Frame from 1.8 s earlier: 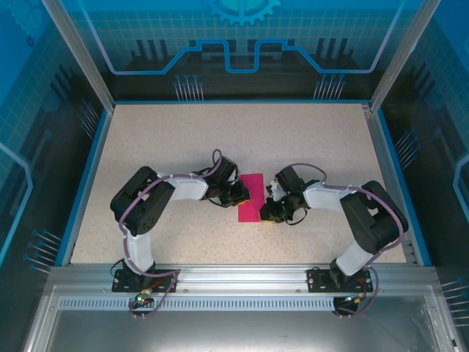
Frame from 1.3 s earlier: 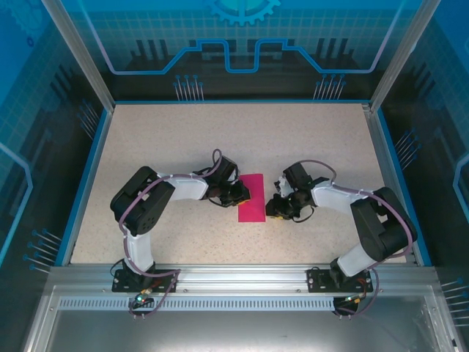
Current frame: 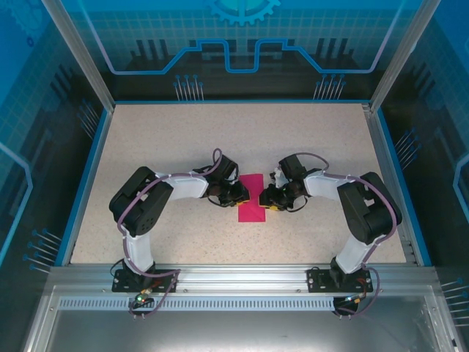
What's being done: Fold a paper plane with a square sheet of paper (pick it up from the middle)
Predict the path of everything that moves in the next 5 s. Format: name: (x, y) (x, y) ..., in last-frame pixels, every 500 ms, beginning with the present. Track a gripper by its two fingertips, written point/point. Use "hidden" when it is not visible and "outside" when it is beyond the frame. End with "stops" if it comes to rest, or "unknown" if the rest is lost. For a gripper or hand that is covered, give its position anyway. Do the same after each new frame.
pink paper sheet: (251, 197) (251, 197) (251, 197) (253, 196) (254, 191) (255, 189) (265, 180) (274, 177) (275, 182) (276, 187) (272, 193)
robot's left gripper: (245, 202)/(248, 200) (244, 202)/(247, 201) (245, 197)/(249, 195) (237, 189)/(243, 186) (232, 193)/(238, 190) (232, 192)/(239, 189) (232, 189)/(238, 186) (215, 185)/(221, 181) (207, 184)/(212, 181) (202, 187)/(208, 183) (194, 189)/(200, 185)
robot's right gripper: (260, 205)/(266, 207) (257, 202)/(263, 205) (260, 204)/(263, 205) (262, 201)/(264, 201) (260, 193)/(262, 193) (263, 193)/(264, 194) (264, 188)/(265, 189) (285, 179)/(286, 179) (276, 183)/(277, 182) (278, 191)/(279, 191) (261, 199)/(263, 199)

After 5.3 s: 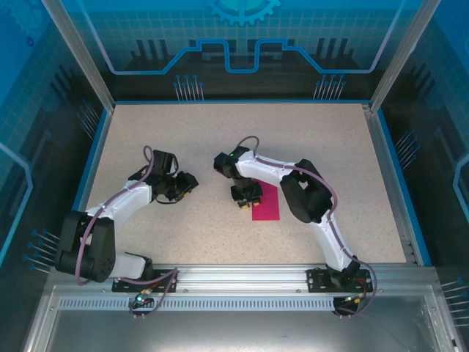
pink paper sheet: (265, 197) (266, 196) (266, 196) (260, 196) (256, 196) stops
robot's left gripper: (190, 190)/(196, 185) (192, 176)/(198, 171) (196, 184)/(203, 178) (203, 183)/(209, 178) (205, 181)/(212, 176) (247, 180)/(253, 178) (251, 184)/(256, 182) (250, 190)/(254, 188) stops
robot's right gripper: (248, 207)/(255, 205) (250, 192)/(258, 194) (255, 198)/(259, 199) (244, 199)/(248, 201) (255, 189)/(260, 191) (272, 192)/(278, 196) (264, 198)/(271, 202) (262, 201)/(269, 204) (263, 200)/(270, 204) (260, 200)/(266, 203) (260, 198)/(265, 201)

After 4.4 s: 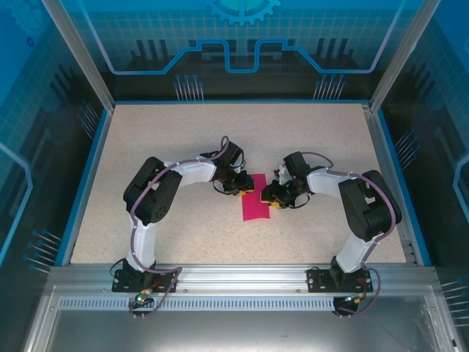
robot's left gripper: (247, 192)/(252, 191) (248, 192)/(253, 190) (245, 186)/(255, 183) (252, 199)/(265, 202) (252, 205)/(266, 211) (238, 195)/(253, 194) (237, 195)/(253, 194) (246, 208)/(263, 215) (259, 211)/(274, 222) (259, 213)/(272, 222) (263, 215)/(265, 217)

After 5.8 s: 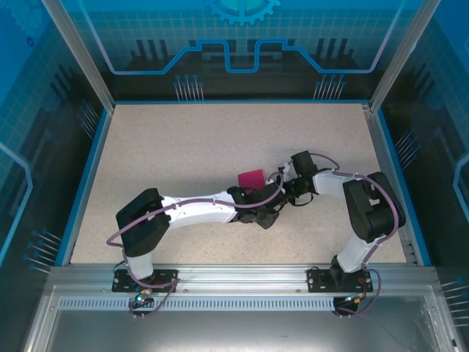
robot's left gripper: (261, 209)/(271, 216) (259, 210)/(270, 219) (262, 211)/(263, 212) (256, 207)/(256, 207) (250, 203)/(250, 203) (247, 201)/(247, 201) (244, 203)/(244, 203) stops
robot's right gripper: (263, 197)/(265, 199) (261, 195)/(263, 197) (261, 195)/(264, 197) (263, 194)/(267, 197) (264, 188)/(267, 191) (257, 182)/(259, 184) stops

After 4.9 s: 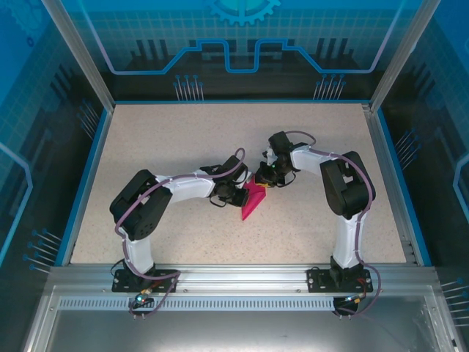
robot's right gripper: (256, 184)/(259, 185) (259, 173)/(262, 174) (256, 209)/(256, 209) (244, 211)/(244, 211) (245, 215)/(245, 215) (245, 216)/(245, 216) (260, 190)/(261, 190) (256, 184)/(257, 184) (257, 184)/(258, 185) (257, 184)/(258, 185) (263, 194)/(263, 194)

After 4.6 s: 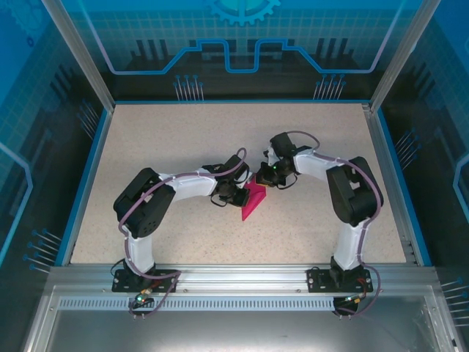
robot's right gripper: (257, 183)/(259, 184) (258, 207)/(258, 207) (243, 217)/(243, 217) (242, 219)/(242, 219) (246, 214)/(246, 214) (248, 207)/(249, 208) (249, 207)/(249, 207) (255, 198)/(255, 198) (257, 194)/(257, 195) (261, 195)/(261, 196) (264, 192)/(264, 192)

